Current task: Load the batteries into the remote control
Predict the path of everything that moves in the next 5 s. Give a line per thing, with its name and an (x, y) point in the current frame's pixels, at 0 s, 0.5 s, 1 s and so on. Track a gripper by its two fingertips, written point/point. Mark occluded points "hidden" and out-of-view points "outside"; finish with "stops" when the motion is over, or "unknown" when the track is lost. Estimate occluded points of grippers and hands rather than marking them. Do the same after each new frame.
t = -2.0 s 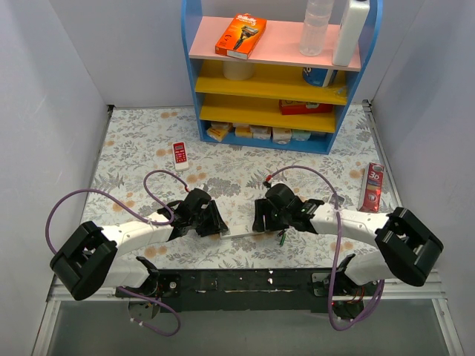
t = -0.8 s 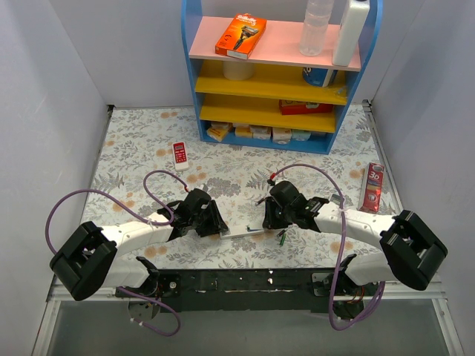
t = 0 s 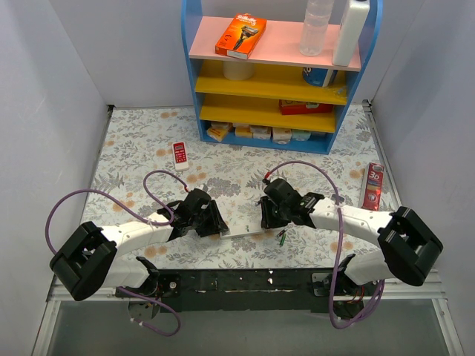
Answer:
robot's left gripper: (218, 231)/(226, 228) (218, 231)/(226, 228) (218, 231)/(227, 228) (218, 231)/(227, 228) (218, 231)/(226, 228) (218, 231)/(226, 228) (218, 231)/(227, 228) (219, 232)/(228, 228) (220, 232)/(229, 229) (213, 228)/(228, 220) (193, 212)/(214, 199)
robot's right gripper: (262, 225)/(268, 224) (261, 225)/(267, 223) (260, 226)/(266, 225) (259, 226)/(265, 225) (260, 226)/(265, 225) (262, 227)/(265, 226) (262, 227)/(265, 226) (262, 227)/(263, 227) (260, 228)/(262, 227) (256, 224)/(265, 222) (270, 197)/(287, 196)

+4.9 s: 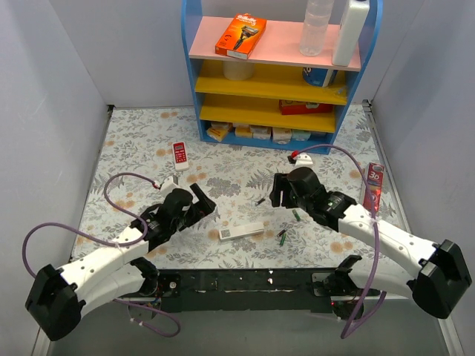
robot's left gripper: (193, 216)/(214, 203) (201, 230)/(225, 222) (213, 231)/(231, 227) (217, 232)/(231, 229) (220, 231)/(230, 229) (210, 234)/(229, 228) (217, 236)/(229, 232) stops
robot's right gripper: (270, 195)/(288, 194) (256, 228)/(272, 224) (250, 229)/(265, 225) (248, 226)/(260, 223) (251, 222)/(260, 221) (251, 223)/(260, 221) (247, 228)/(261, 225) stops

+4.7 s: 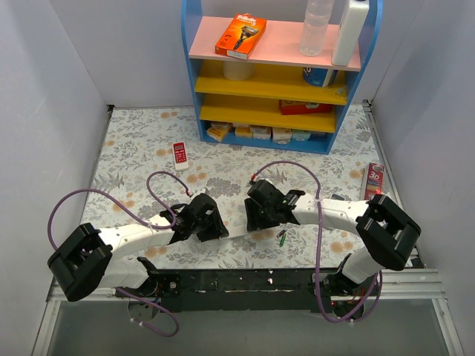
robot's right gripper: (248, 228)/(261, 226) (248, 229)/(262, 226) (247, 229)/(261, 226) (248, 229)/(261, 226) (249, 229)/(261, 226) (247, 228)/(263, 225) (253, 227)/(267, 224) (253, 225)/(266, 222) (258, 223)/(263, 222) stops

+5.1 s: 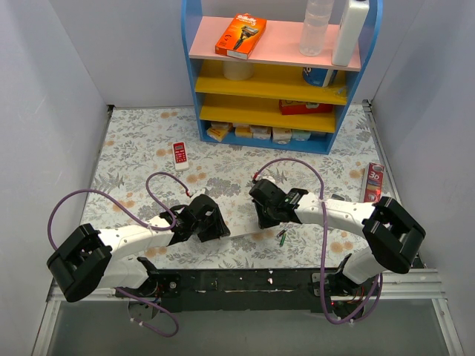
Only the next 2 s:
robot's left gripper: (218, 235)/(228, 232) (219, 235)/(229, 232) (219, 236)/(229, 232) (205, 234)/(227, 224) (161, 195)/(181, 181)
robot's right gripper: (259, 225)/(262, 224) (259, 225)/(262, 224) (258, 225)/(261, 225) (252, 216)/(262, 212) (297, 177)/(322, 177)

